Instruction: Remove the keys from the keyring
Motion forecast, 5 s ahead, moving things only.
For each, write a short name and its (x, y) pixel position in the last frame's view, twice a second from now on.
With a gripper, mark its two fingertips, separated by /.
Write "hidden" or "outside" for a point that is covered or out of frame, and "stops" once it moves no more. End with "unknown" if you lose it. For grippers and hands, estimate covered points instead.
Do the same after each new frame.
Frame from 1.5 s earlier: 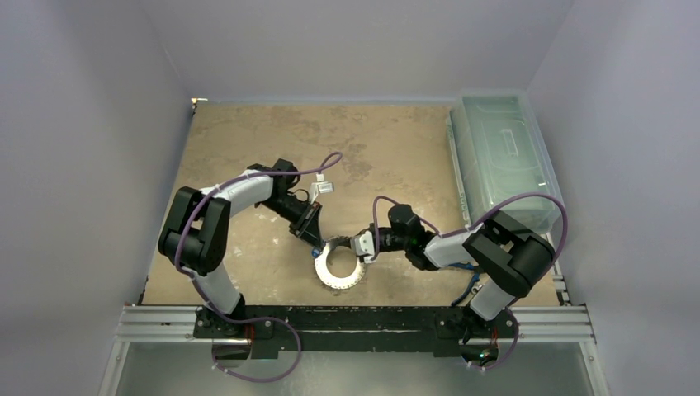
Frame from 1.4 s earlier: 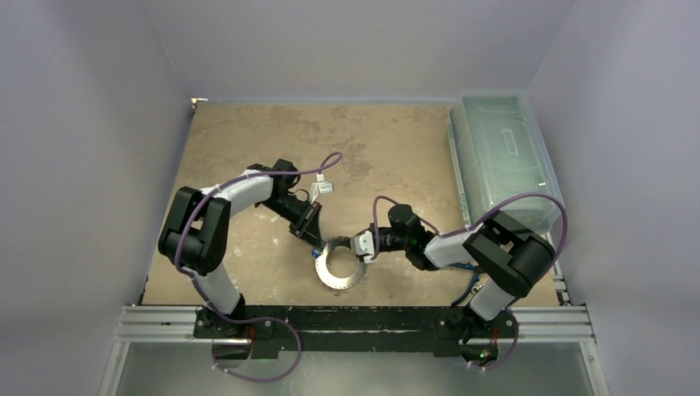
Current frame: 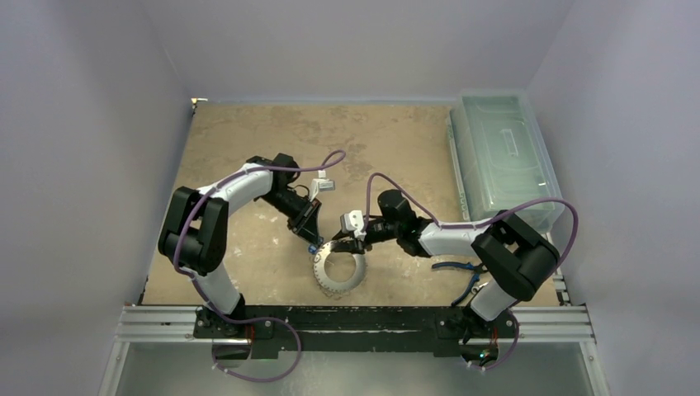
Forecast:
large metal keyring disc: (339, 267) (336, 258) (335, 254) (336, 242) (343, 230) (347, 233) (348, 238) (350, 240) (352, 240) (358, 242) (361, 243)
key with blue tag: (314, 247) (314, 238) (316, 229) (324, 227) hidden (336, 218) (337, 218) (338, 219) (338, 219) hidden hidden
key with blue tag: hidden (326, 243) hidden hidden hidden (355, 247) hidden hidden hidden hidden hidden
robot's left gripper: (321, 245)/(321, 245) (320, 233)/(320, 234) (320, 231)/(320, 232) (326, 221)/(325, 222) (339, 194)/(338, 195) (343, 215)/(342, 215) (342, 229)/(341, 229) (341, 226)/(341, 227) (347, 228)/(346, 229) (350, 233)/(349, 235) (354, 231)/(354, 232)
robot's right gripper: (334, 250)/(332, 239) (341, 237)/(340, 227) (346, 234)/(346, 223) (356, 226)/(355, 215) (365, 222)/(366, 212) (367, 225)/(367, 213) (362, 238)/(360, 227) (356, 239)/(355, 230) (357, 234)/(356, 226) (365, 234)/(364, 225) (358, 234)/(357, 225)

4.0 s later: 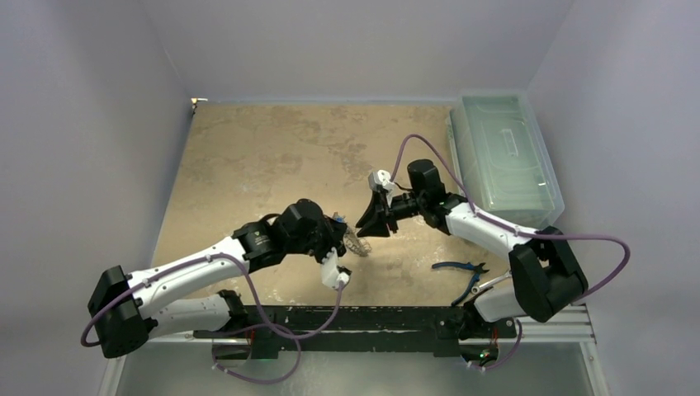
large metal keyring disc: (352, 240) (357, 242) (361, 243) (360, 242) (360, 241) (361, 244) (362, 249) (360, 253) stops
robot's left gripper: (347, 228)/(346, 229) (350, 233)/(349, 235) (354, 231)/(353, 232) (357, 228)/(357, 230) (357, 229)/(356, 231) (354, 233)/(353, 235) (356, 233)/(355, 234) (353, 235)/(353, 237) (350, 240)/(350, 241) stops
robot's right gripper: (357, 234)/(356, 226) (365, 234)/(364, 226) (358, 234)/(357, 225) (359, 235)/(357, 226) (358, 231)/(358, 231) (358, 235)/(357, 227) (356, 239)/(354, 232) (356, 240)/(356, 240) stops

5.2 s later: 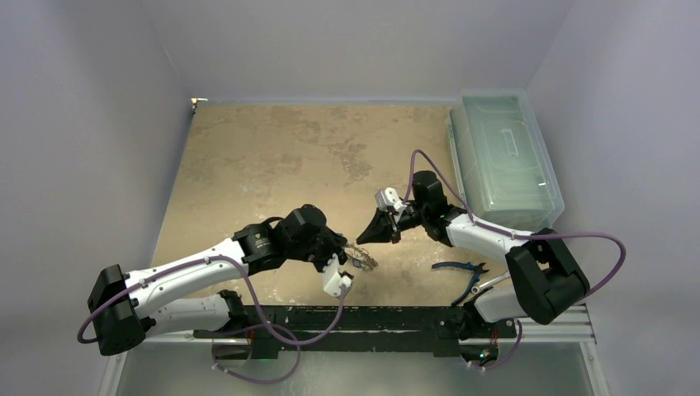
large metal keyring disc: (358, 256) (355, 252) (353, 248) (359, 244) (357, 246) (357, 245) (357, 244) (359, 243) (354, 237) (353, 232) (353, 231)
key with blue tag: (357, 263) hidden hidden hidden hidden hidden hidden hidden (365, 229) stops
robot's left gripper: (347, 242)/(346, 243) (348, 240)/(347, 241) (352, 237)/(352, 239) (356, 232)/(356, 233) (355, 230)/(355, 231) (355, 226)/(355, 228) (355, 221)/(355, 222) (355, 221)/(356, 223) (352, 218)/(353, 220) (345, 218)/(346, 220) (346, 221)/(347, 222)
robot's right gripper: (356, 241)/(356, 241) (357, 242)/(357, 242) (358, 242)/(358, 242) (359, 231)/(356, 221) (373, 217)/(371, 206) (374, 217)/(374, 208) (362, 227)/(361, 217) (356, 226)/(356, 217) (356, 222)/(356, 222) stops

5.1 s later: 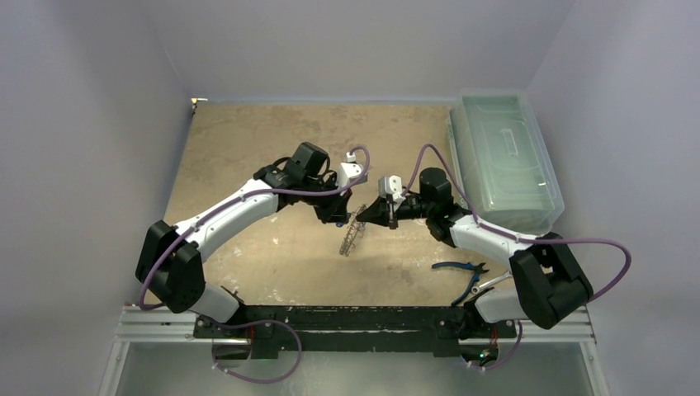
large metal keyring disc: (353, 231) (351, 228) (346, 224) (343, 222) (340, 217) (346, 221) stops
key with blue tag: (341, 222) (342, 218) (341, 211) (340, 207) (340, 206) (340, 206) (340, 204) (341, 201) (340, 205) stops
robot's left gripper: (348, 220)/(348, 221) (349, 211)/(349, 212) (347, 203)/(348, 204) stops
robot's right gripper: (355, 218)/(355, 218) (356, 219)/(356, 219) (354, 218)/(354, 208) (351, 211)/(352, 203) (350, 210)/(351, 204) (349, 208)/(350, 203) (349, 205)/(349, 205) (350, 203)/(350, 203) (352, 207)/(352, 207) (355, 209)/(355, 209) (357, 221)/(359, 213)

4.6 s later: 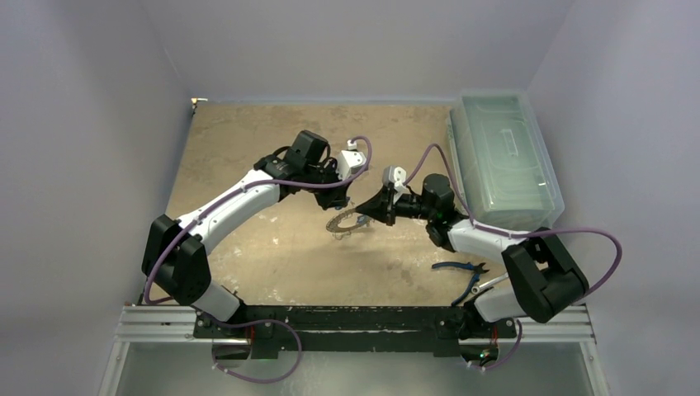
large metal keyring disc: (349, 222) (351, 222) (354, 221) (355, 221) (355, 223) (355, 224) (352, 222) (347, 219) (346, 217) (359, 212) (368, 214)
key with blue tag: (340, 207) (341, 207) (341, 208) (341, 208) (341, 209) (341, 210) (338, 207) (333, 202) (329, 197) (325, 193) (310, 188)
robot's left gripper: (346, 202)/(347, 204) (347, 200)/(348, 202) (348, 201)/(349, 203) (349, 203)/(349, 204) (349, 204)/(349, 205) (349, 206)/(349, 207) (348, 207)/(349, 208) (342, 199)/(342, 200) (338, 195)/(338, 196) (334, 190)/(335, 191) (307, 168)/(308, 169)
robot's right gripper: (355, 210)/(356, 209) (357, 218)/(358, 210) (355, 209)/(357, 202) (353, 207)/(354, 198) (352, 209)/(353, 199) (351, 207)/(351, 201) (350, 204)/(350, 204) (349, 202)/(349, 201) (351, 204)/(351, 204) (360, 196)/(360, 196) (355, 196)/(355, 196)

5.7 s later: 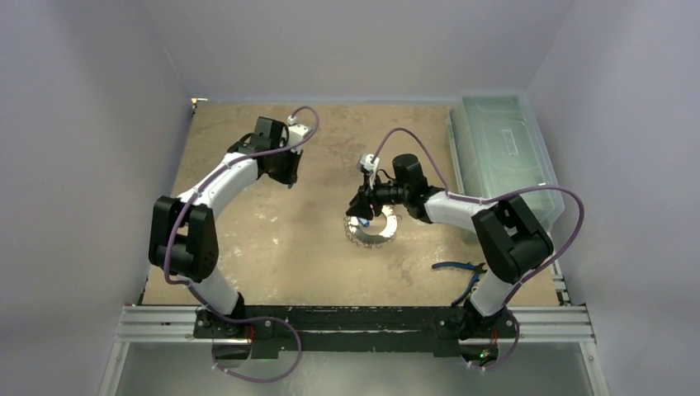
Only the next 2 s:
key with blue tag: (290, 185) (282, 195) (275, 203) stops
robot's left gripper: (295, 179)/(296, 180) (278, 188)/(279, 189) (277, 200)/(280, 201) (271, 193)/(286, 199) (267, 152)/(292, 164)
robot's right gripper: (346, 212)/(349, 204) (359, 206)/(363, 197) (367, 201)/(372, 192) (367, 204)/(375, 190) (378, 184)/(395, 161)

